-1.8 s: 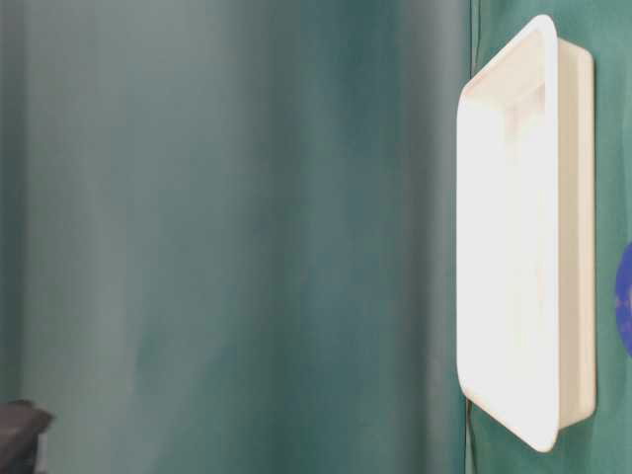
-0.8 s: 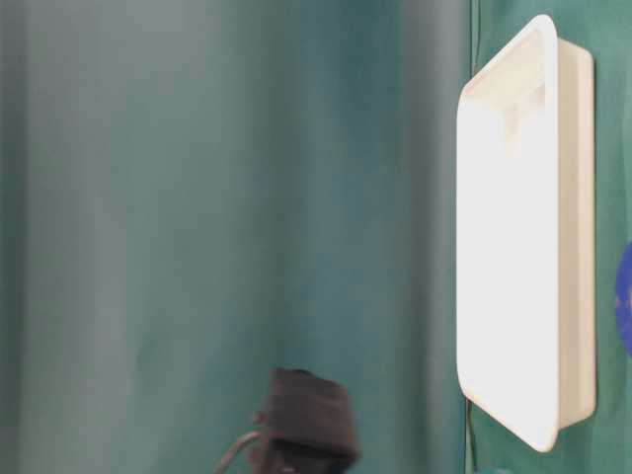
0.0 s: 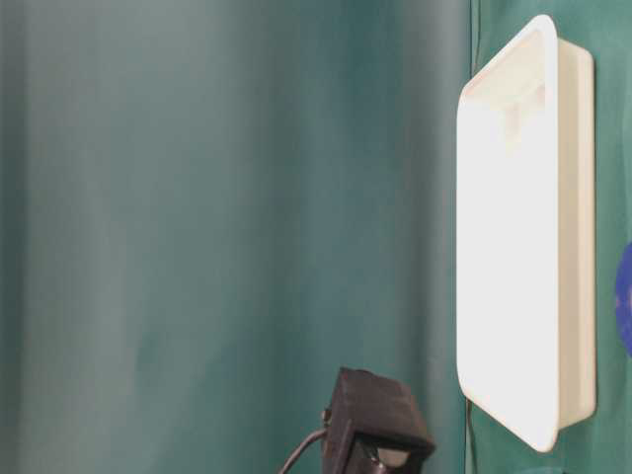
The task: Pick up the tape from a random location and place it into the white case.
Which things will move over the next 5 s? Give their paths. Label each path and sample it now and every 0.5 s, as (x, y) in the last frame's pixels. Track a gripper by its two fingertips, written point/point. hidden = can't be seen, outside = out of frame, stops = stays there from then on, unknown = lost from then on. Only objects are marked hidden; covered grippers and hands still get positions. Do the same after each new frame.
teal tape roll: hidden hidden hidden hidden (593, 472) (430, 468) (217, 463) (175, 468) (152, 470) (161, 458) (182, 438)

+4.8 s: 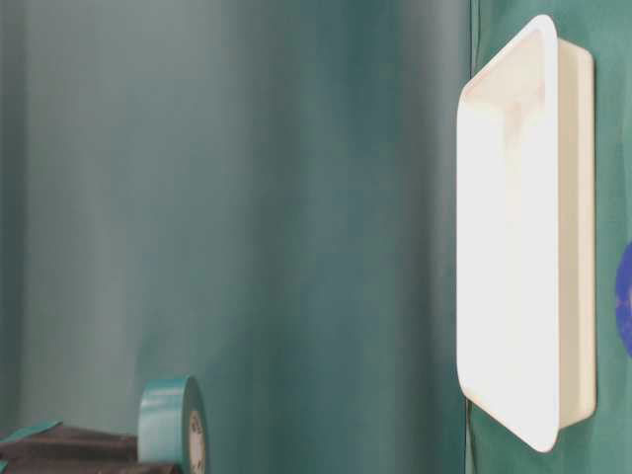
teal tape roll: (173, 442) (194, 434) (198, 430) (228, 342) (257, 246) (264, 227) (313, 235) (397, 248) (474, 257) (511, 258) (525, 258)
left gripper: (181, 471)/(190, 446) (204, 436)/(205, 429) (207, 431)/(209, 427) (240, 344)/(239, 341) (272, 241)/(269, 243) (280, 219)/(276, 222) (332, 227)/(327, 229) (420, 240)/(413, 241) (501, 249)/(492, 248) (541, 250)/(531, 249) (550, 251)/(535, 249)

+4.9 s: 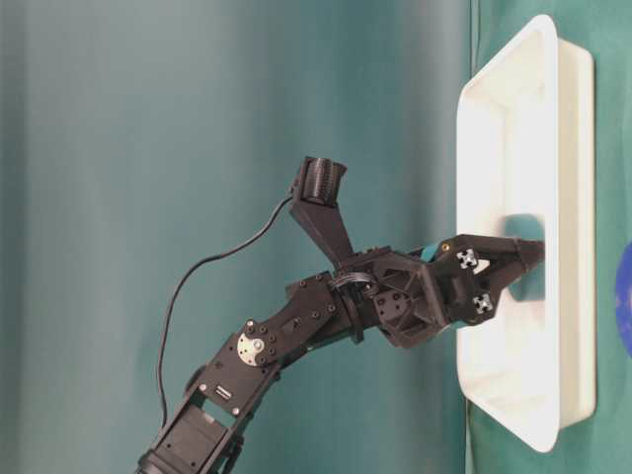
left gripper: (550, 251)/(535, 249) (552, 252)/(532, 250) (465, 250)/(448, 247) (315, 244)/(305, 242) (279, 250)/(271, 245) (290, 259)/(278, 246) (281, 277)/(269, 259) (202, 385)/(204, 352) outside outside outside

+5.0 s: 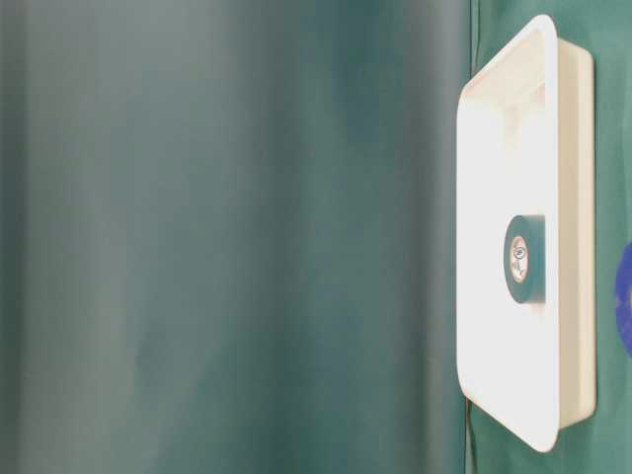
right gripper: outside outside outside outside outside (173, 2)/(196, 49) (164, 100)/(183, 161) (151, 245)/(169, 299) (162, 348)/(180, 378) (301, 329)/(284, 361) (439, 309)/(388, 345)

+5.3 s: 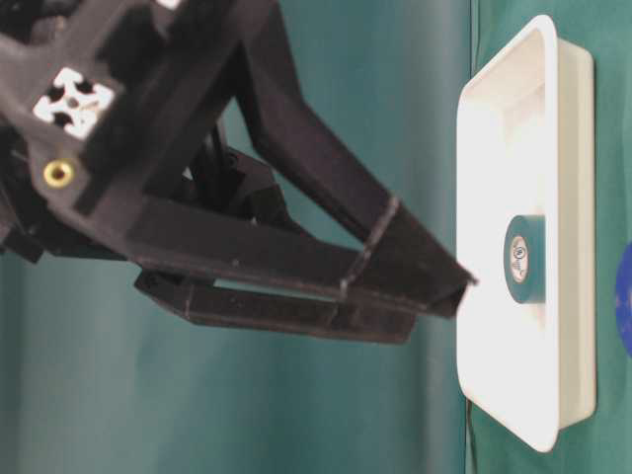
right gripper: (467, 294)/(409, 331) (473, 291)/(413, 329) (540, 287)/(483, 325) (630, 284)/(584, 318) (630, 298)/(624, 304) outside outside outside outside outside (591, 343)/(558, 338)

